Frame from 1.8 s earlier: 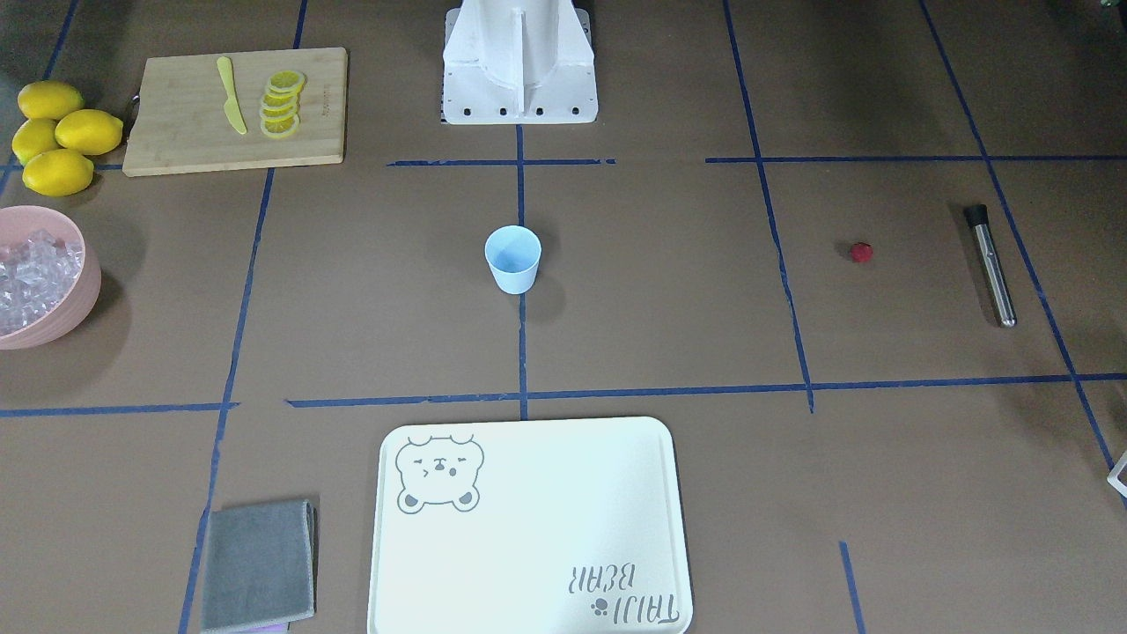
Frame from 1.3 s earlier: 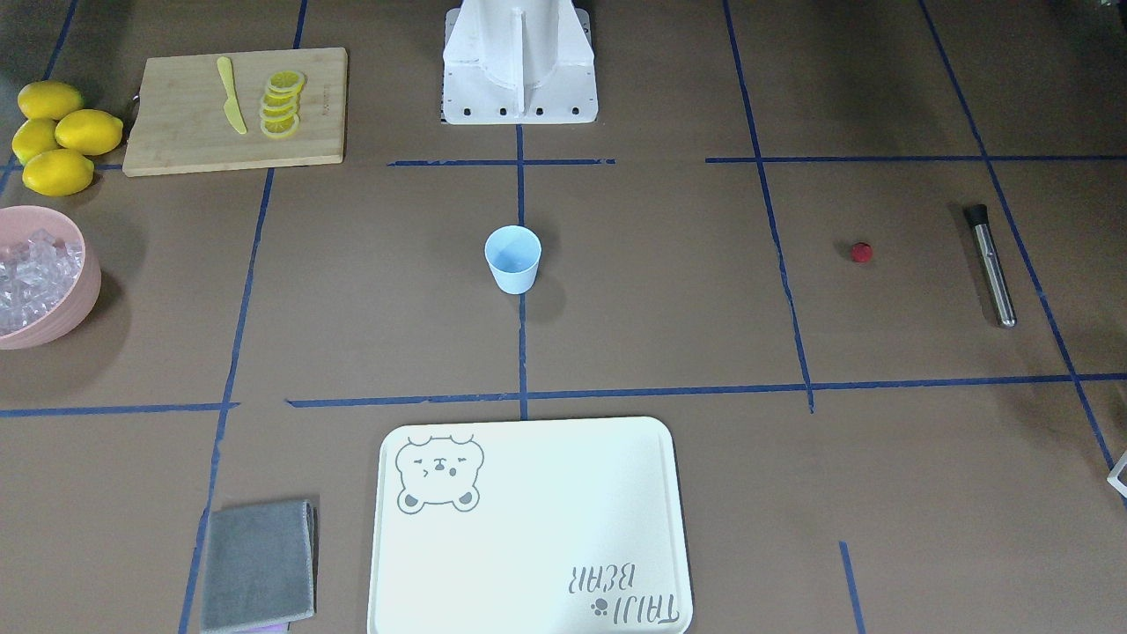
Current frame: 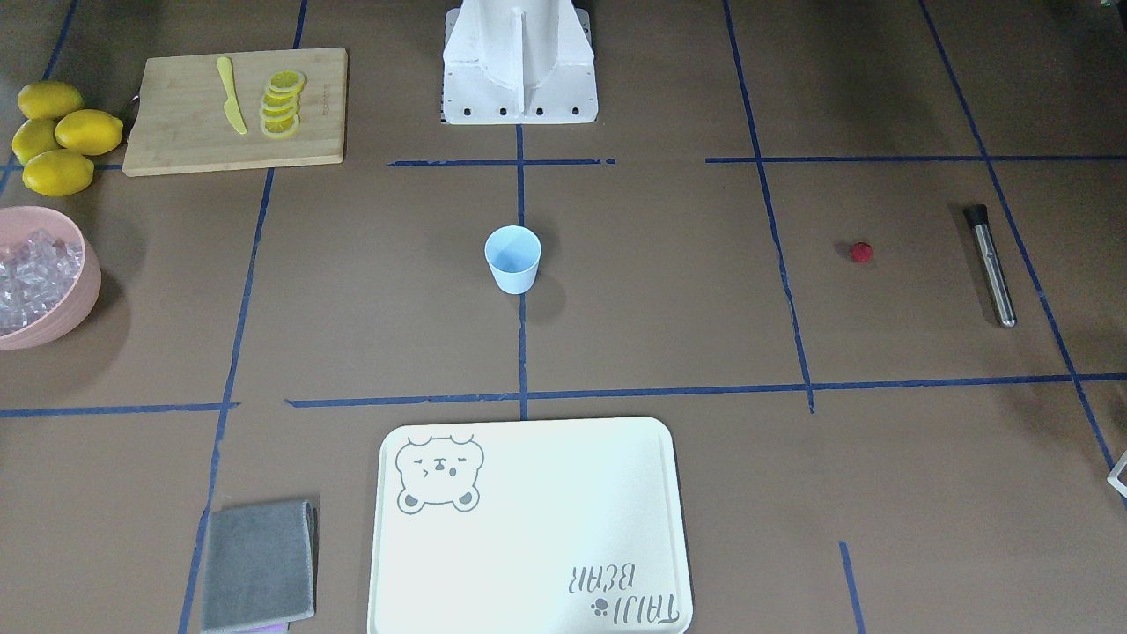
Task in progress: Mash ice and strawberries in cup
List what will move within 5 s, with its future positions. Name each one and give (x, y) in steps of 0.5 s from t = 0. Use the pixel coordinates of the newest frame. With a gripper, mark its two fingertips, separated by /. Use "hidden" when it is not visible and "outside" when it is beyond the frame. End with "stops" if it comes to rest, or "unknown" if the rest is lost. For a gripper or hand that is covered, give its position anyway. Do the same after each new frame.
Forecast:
clear ice cube: (30, 275) (30, 275) (30, 275) (30, 275) (30, 275) (30, 275) (30, 275) (30, 275) (30, 275) (31, 275) (171, 272)
robot's right gripper: outside (9, 232)/outside (36, 251)/outside (51, 258)/outside (53, 267)/outside (54, 268)/(2, 283) (53, 268)/(5, 282) (56, 268)/(12, 280) (49, 272)/(28, 278) (48, 274)/(26, 280) (119, 299)/(97, 307)

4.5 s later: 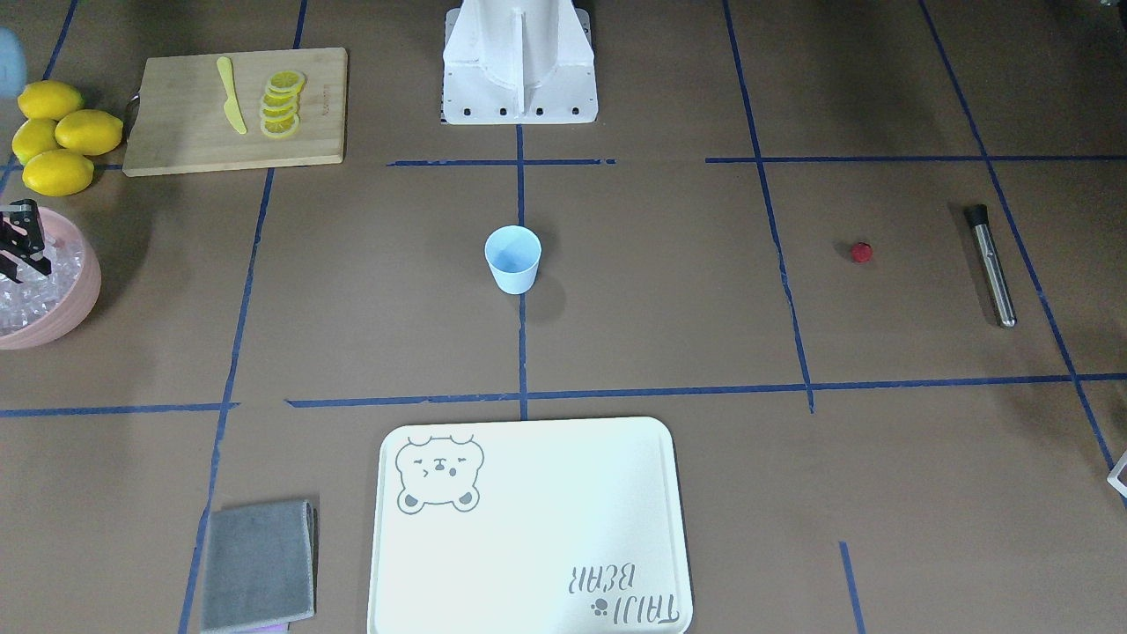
clear ice cube: (30, 275) (170, 272) (311, 270) (424, 268) hidden hidden hidden hidden hidden hidden hidden
robot's right gripper: (48, 273)/(26, 280) (118, 299)/(96, 306) (318, 291)/(297, 298) (464, 263)/(445, 267) (527, 243)/(509, 246) (532, 242)/(499, 247) (546, 238)/(483, 247) (501, 271)/(434, 279) (325, 328)/(248, 346) (112, 333)/(27, 360) (26, 286)/outside

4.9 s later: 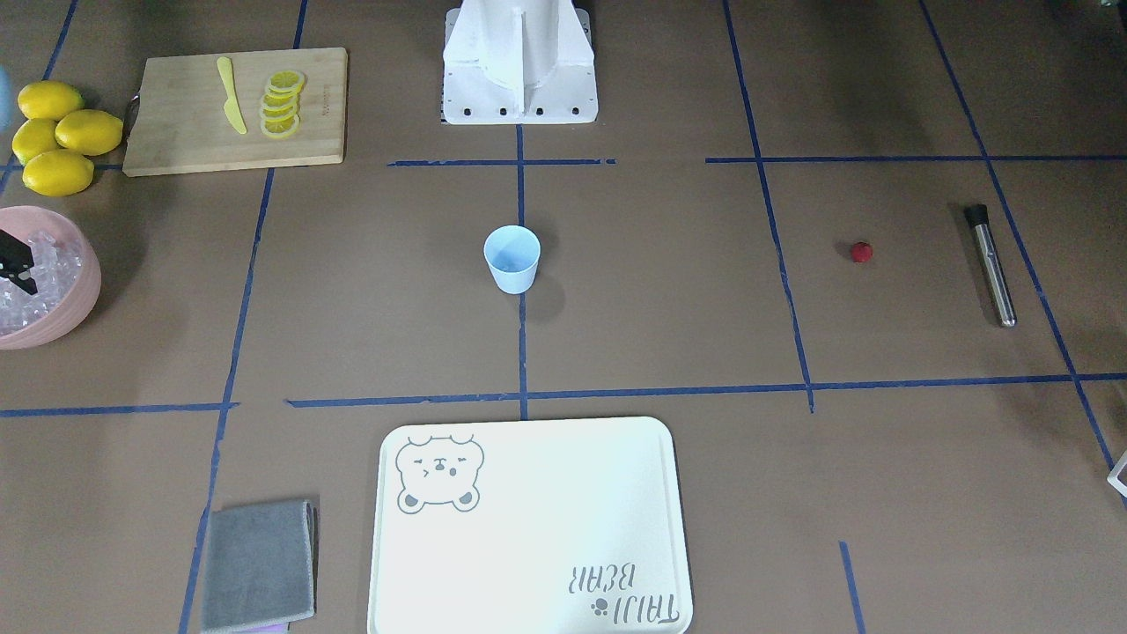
clear ice cube: hidden hidden hidden (11, 255) (8, 252) (6, 248) (17, 246) (153, 253) (349, 239) (450, 234) (480, 236)
robot's right gripper: (32, 293)/outside (14, 257)/outside (28, 250)/outside (31, 250)/outside (19, 259)/outside (4, 262)/outside (15, 235)/outside (165, 244)/(144, 251) (384, 230)/(365, 233) (500, 231)/(481, 232) (518, 229)/(500, 230)

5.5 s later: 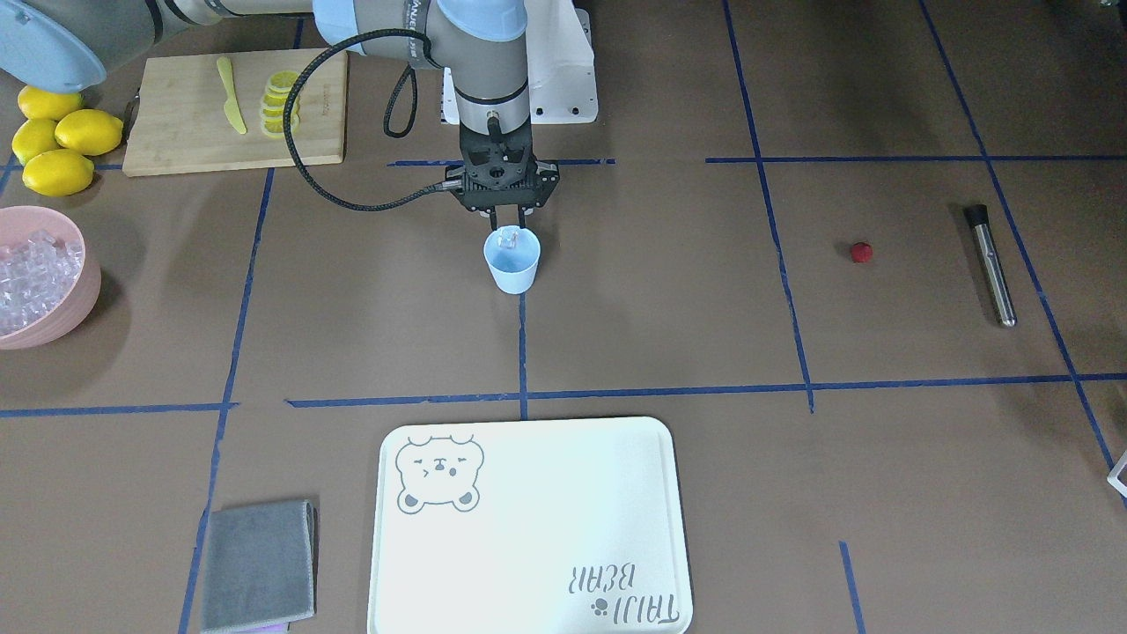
clear ice cube: (509, 238) (511, 250) (513, 261) stops
robot's right gripper: (522, 227)/(500, 228) (541, 221)/(478, 226) (486, 254)/(416, 261) (314, 288)/(236, 305) (95, 276)/(8, 302) (23, 259)/outside (20, 271)/outside (34, 280)/outside (30, 283)/outside (25, 286)/outside (14, 290)/outside

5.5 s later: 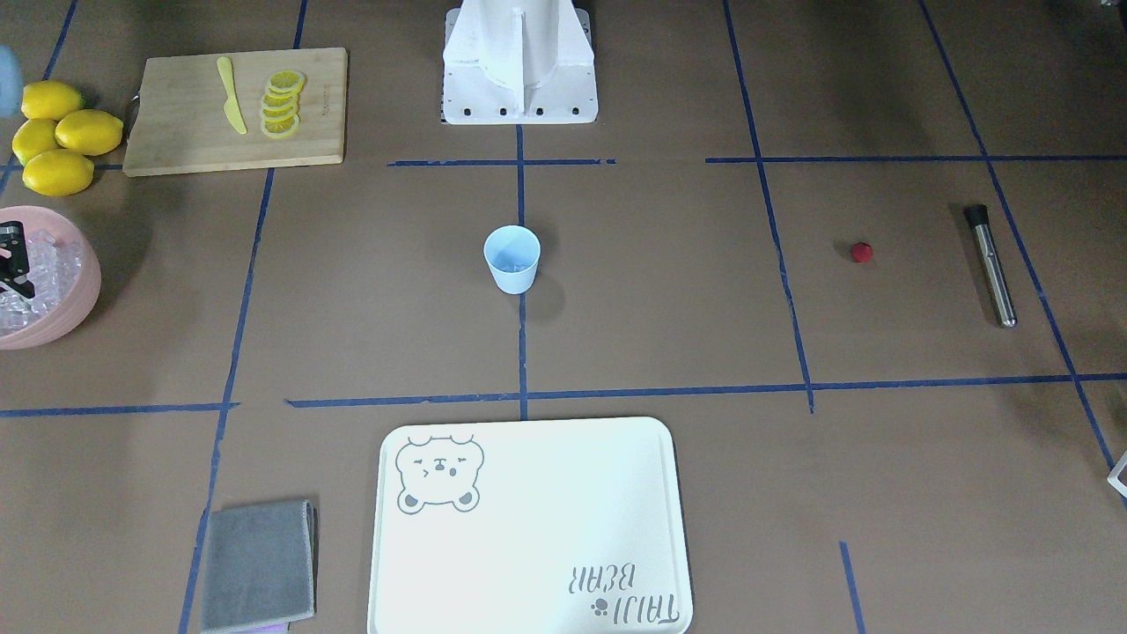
clear ice cube: (18, 299) (224, 301) (396, 280) (480, 261) (494, 262) (508, 262) stops
robot's left gripper: outside outside outside outside outside outside outside outside outside outside outside/(1105, 211)
robot's right gripper: (31, 296)/(12, 303) (225, 302)/(207, 308) (425, 277)/(409, 280) (509, 245)/(493, 248) (518, 243)/(499, 245) (540, 237)/(476, 245) (488, 270)/(420, 278) (281, 327)/(201, 345) outside outside outside

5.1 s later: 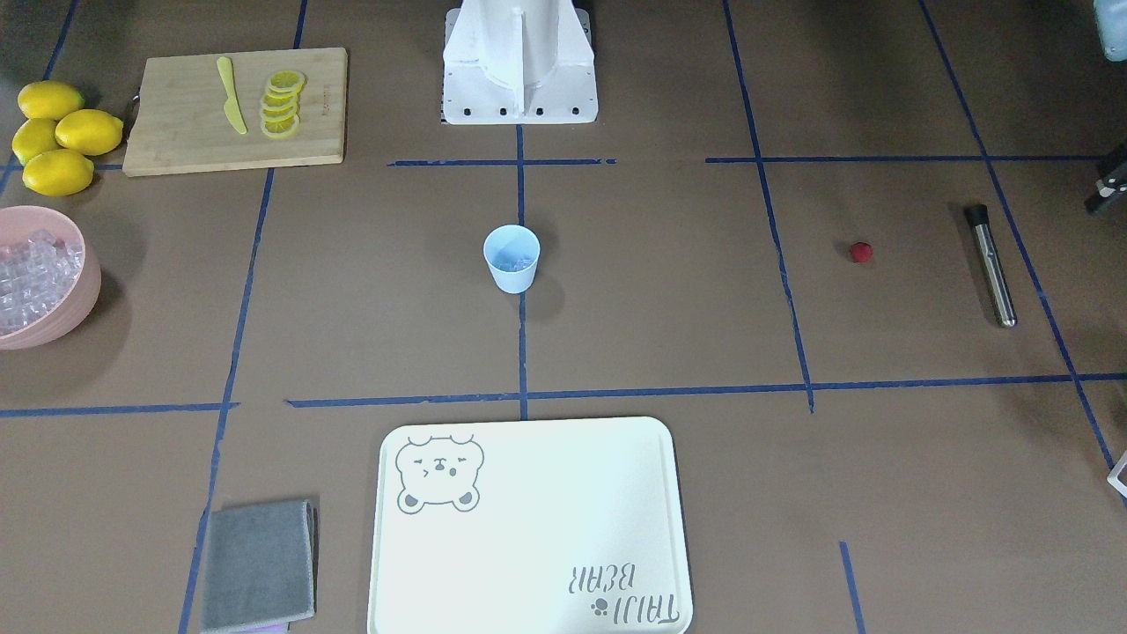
red strawberry: (861, 252) (861, 252) (861, 252) (861, 252) (861, 252) (860, 252) (856, 254) (853, 255) (798, 259) (720, 264) (655, 268)
robot's left gripper: outside/(1092, 212) (1048, 221)/(983, 212) (950, 231)/(890, 227) (925, 246)/(867, 242) (894, 249)/(840, 245) (889, 255)/(837, 251) (884, 257)/(840, 254) (862, 258)/(843, 256) (826, 275)/(807, 272) (750, 292)/(729, 290) (646, 266)/(623, 266)

